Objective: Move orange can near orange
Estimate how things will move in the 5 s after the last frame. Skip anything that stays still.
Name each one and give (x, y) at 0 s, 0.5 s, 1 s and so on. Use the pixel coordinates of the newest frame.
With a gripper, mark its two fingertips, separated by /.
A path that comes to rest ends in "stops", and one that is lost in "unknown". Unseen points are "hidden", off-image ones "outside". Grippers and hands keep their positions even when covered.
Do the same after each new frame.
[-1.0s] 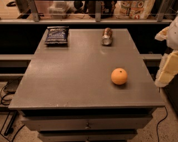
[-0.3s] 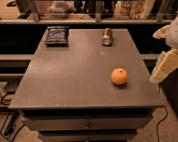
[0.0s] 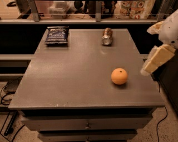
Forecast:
orange soda can: (107, 37) (107, 37) (107, 37) (107, 37) (107, 37) (107, 37) (107, 37) (107, 37) (107, 37) (108, 35) (112, 33)
robot gripper: (144, 73)/(148, 31) (134, 62)/(143, 24) (120, 55)/(134, 22) (105, 48)/(122, 24) (97, 44)/(117, 25) (97, 43)/(117, 26) (96, 41)/(117, 27) (97, 39)/(116, 28) (98, 37)/(115, 29) (102, 37)/(113, 31) (107, 36)/(116, 30)

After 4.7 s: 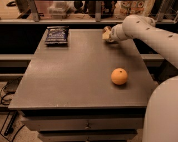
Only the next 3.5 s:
orange soda can: (109, 34) (114, 32) (116, 34) (117, 38) (117, 44) (117, 52) (117, 60) (116, 61)
robot gripper: (103, 37)/(113, 31) (109, 35)/(118, 29) (112, 38)/(120, 31) (114, 42)/(122, 34) (114, 49)/(122, 41) (114, 57)/(122, 49) (113, 66)/(122, 57) (105, 66)/(126, 56)

